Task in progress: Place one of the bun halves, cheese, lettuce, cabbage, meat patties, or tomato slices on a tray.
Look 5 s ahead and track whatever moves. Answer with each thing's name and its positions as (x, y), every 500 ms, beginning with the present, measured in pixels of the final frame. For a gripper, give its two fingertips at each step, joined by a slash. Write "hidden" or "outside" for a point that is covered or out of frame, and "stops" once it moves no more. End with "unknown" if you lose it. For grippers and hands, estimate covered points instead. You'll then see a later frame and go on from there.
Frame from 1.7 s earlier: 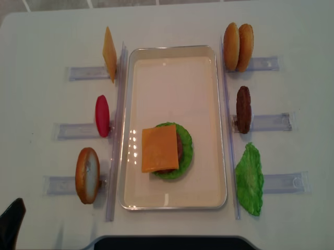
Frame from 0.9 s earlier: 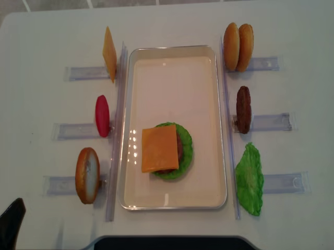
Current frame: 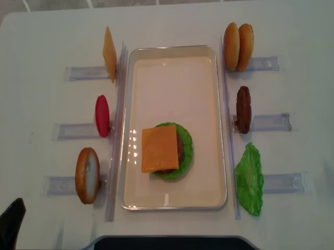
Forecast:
right gripper: outside outside (313, 2)/(333, 0) (307, 4)/(333, 1) (301, 6)/(331, 4) (275, 12)/(304, 8) (234, 20)/(261, 14) (223, 27)/(249, 21) (230, 32)/(255, 27) (226, 35)/(250, 30) (223, 35)/(247, 31)

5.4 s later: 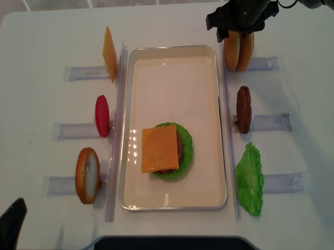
sesame bun top: (232, 46) (232, 46) (232, 46) (232, 46) (232, 46) (232, 40) (243, 9) (248, 4) (252, 8) (265, 7) (271, 25)
right gripper: (222, 40)/(245, 35) (225, 40)/(244, 36) (228, 39)/(243, 36) (230, 39)/(241, 37) (231, 40)/(240, 38) (231, 35)/(240, 32) (239, 10)/(247, 8) outside outside outside outside

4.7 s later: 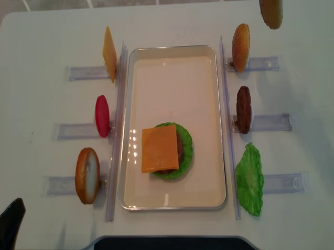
sesame bun top: (271, 6) (271, 35) (272, 65) (272, 94) (232, 95) (190, 96) (179, 99) (170, 111) (160, 125) (151, 138) (150, 139)
right gripper: outside outside outside (273, 86)/(282, 91) (236, 84)/(244, 89) (197, 81)/(205, 87) (185, 85)/(193, 90) (175, 97)/(182, 102) (164, 111)/(171, 115) (154, 124)/(162, 128) (154, 125)/(161, 130)

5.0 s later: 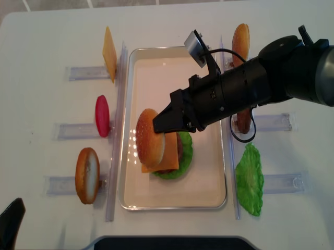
sesame bun top: (150, 138) (150, 149) (151, 145) (152, 141) (152, 139) (150, 142) (151, 144) (152, 145) (153, 146) (154, 148) (154, 149)
right gripper: (154, 124)/(161, 129) (153, 136)/(161, 139) (155, 131)/(162, 135) (156, 127)/(163, 131) (157, 125)/(164, 129) (155, 130)/(161, 134) (156, 131)/(163, 135) (157, 132)/(164, 136) (158, 134)/(165, 137) (159, 139)/(166, 141) (161, 137)/(171, 139)

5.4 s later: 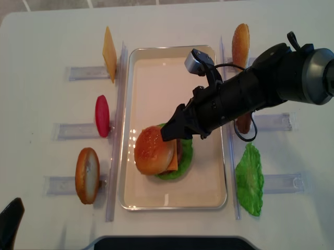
right gripper: (163, 135)/(176, 137) (178, 110)/(196, 114) (197, 78)/(217, 81) (226, 37)/(244, 45) (292, 8)/(312, 6) outside outside outside outside outside outside

